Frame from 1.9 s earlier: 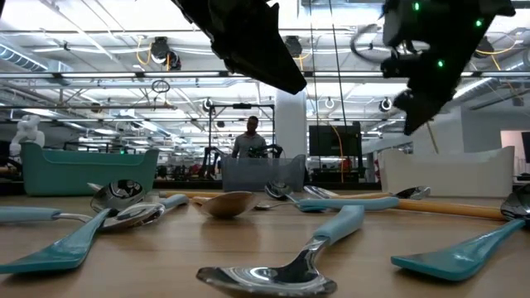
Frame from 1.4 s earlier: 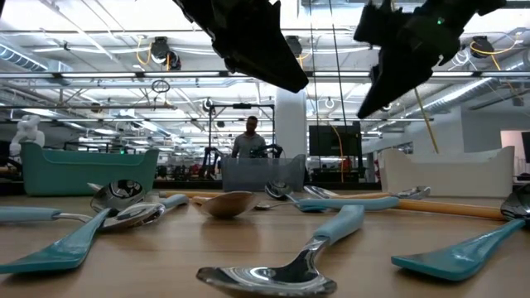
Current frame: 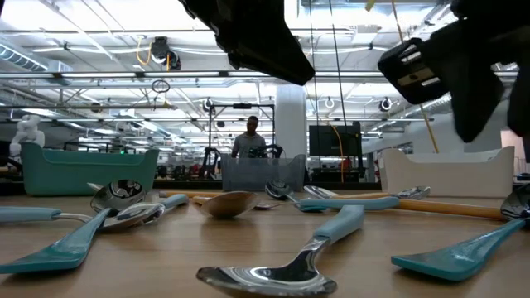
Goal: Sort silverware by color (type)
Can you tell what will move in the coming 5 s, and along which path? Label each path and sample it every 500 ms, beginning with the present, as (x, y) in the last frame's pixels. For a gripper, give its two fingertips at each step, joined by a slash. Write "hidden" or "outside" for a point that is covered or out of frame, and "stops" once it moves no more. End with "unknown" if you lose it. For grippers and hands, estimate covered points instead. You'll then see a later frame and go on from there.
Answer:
teal-handled spoon: (475, 240) (475, 240) (463, 237) (447, 232) (433, 224) (426, 203) (430, 175) (425, 123) (401, 80) (399, 71) (395, 26)
light blue-handled spoon: (300, 255) (300, 255) (276, 251) (247, 247) (224, 243) stops
robot's right gripper: (509, 135)/(462, 142) outside/(464, 224) (513, 237)/(483, 231) (495, 235)/(490, 234) (489, 217)/(487, 217) (486, 193)/(485, 193) (486, 185)/(485, 185) (451, 121)/(450, 121) (428, 96)/(427, 96) (420, 82)/(419, 82) (410, 34)/(409, 34)

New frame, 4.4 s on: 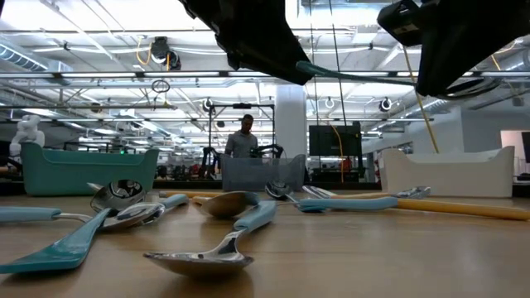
teal-handled spoon: (401, 82) (394, 28) (396, 17) (391, 22) (393, 28) (396, 33) (401, 41) (406, 50) (412, 63) (421, 84) (430, 99)
robot's left gripper: (307, 81)/(313, 76) (307, 82)/(313, 76) (307, 81)/(313, 76) (308, 81)/(313, 75) (308, 81)/(313, 75) (308, 81)/(313, 75) (308, 81)/(313, 75) (308, 81)/(313, 75) (308, 81)/(313, 75) (316, 73)/(322, 67) (316, 73)/(323, 67)
robot's right gripper: (426, 92)/(425, 92) (412, 41)/(411, 41) (402, 27)/(401, 27) (402, 31)/(401, 32) (402, 37)/(402, 37) (403, 39)/(402, 39) (406, 50)/(406, 50) (410, 55)/(410, 55) (417, 61)/(417, 61) (428, 87)/(428, 86) (439, 107)/(439, 107)

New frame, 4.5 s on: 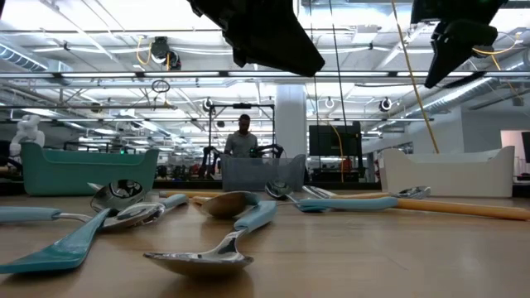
teal-handled spoon: (421, 84) (430, 99) (440, 113) (446, 126) (442, 133) (442, 140) (448, 149) (453, 155) (457, 161) (460, 169) hidden
robot's left gripper: (316, 73)/(322, 67) (316, 73)/(323, 67) (316, 74)/(323, 67) (322, 66)/(328, 60) (322, 69)/(328, 63) (322, 70)/(328, 65) (323, 69)/(329, 64) (325, 66)/(332, 60) stops
robot's right gripper: (428, 87)/(428, 86) (439, 107)/(439, 107) (448, 120)/(449, 120) (453, 128)/(453, 127) (452, 133)/(452, 132) (449, 140)/(449, 139) (450, 149)/(450, 149) (454, 155)/(454, 155) (453, 156)/(453, 155) (451, 156)/(452, 150) (428, 125)/(431, 122)

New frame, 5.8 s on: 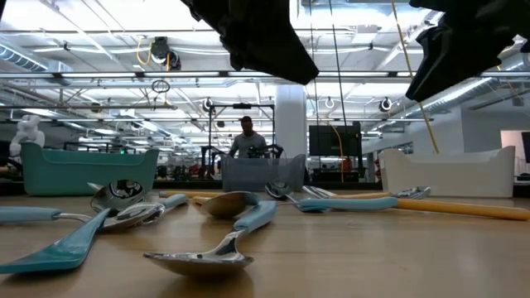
robot's left gripper: (309, 83)/(315, 78) (263, 123)/(268, 121) (259, 120)/(268, 118) (282, 127)/(294, 123) (279, 150)/(292, 147) (261, 161)/(276, 158) (265, 168)/(280, 163) (279, 177)/(294, 171) (276, 195)/(292, 189) (280, 203)/(294, 199) (281, 198)/(293, 198)
robot's right gripper: (414, 100)/(407, 98) (421, 113)/(413, 110) (417, 110)/(409, 107) (416, 109)/(408, 107) (415, 108)/(407, 105) stops

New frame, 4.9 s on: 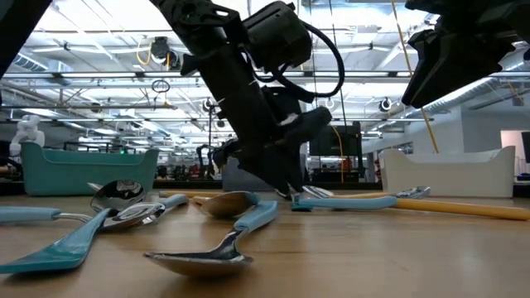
teal-handled spoon: (295, 199) (279, 197) (274, 183) (286, 151) (297, 120) (282, 54) (263, 2) hidden hidden hidden hidden
light blue-handled spoon: (320, 203) (295, 202) (286, 202) (301, 202) (315, 203) (325, 207) (330, 210) stops
robot's left gripper: (287, 195)/(300, 194) (276, 200)/(287, 201) (280, 200)/(285, 200) (290, 195)/(290, 195) (321, 131)/(321, 131) (322, 48)/(322, 48) outside outside outside outside outside
robot's right gripper: (412, 106)/(404, 104) (413, 107)/(405, 104) (413, 107)/(405, 105) (413, 107)/(405, 105) (425, 115)/(417, 113) (446, 98)/(436, 98) (443, 62)/(431, 62) (440, 51)/(427, 52) (428, 14)/(414, 18) (434, 15)/(418, 19) (443, 24)/(426, 28)

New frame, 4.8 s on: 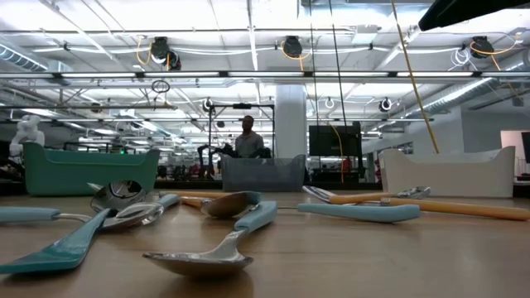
teal-handled spoon: hidden (391, 23) (390, 47) (379, 41) (366, 25) (354, 10) (362, 8) (370, 7) (373, 7) (381, 7) (403, 11)
robot's left gripper: outside outside (414, 34)/(415, 34) outside outside outside outside outside outside outside outside
robot's right gripper: (439, 22)/(423, 27) (448, 37)/(432, 40) (454, 72)/(442, 71) (413, 29)/(409, 31) (392, 5)/(390, 11) (366, 37)/(367, 42) (366, 26)/(364, 37) (374, 15)/(364, 30) outside outside (395, 12)/(390, 18)

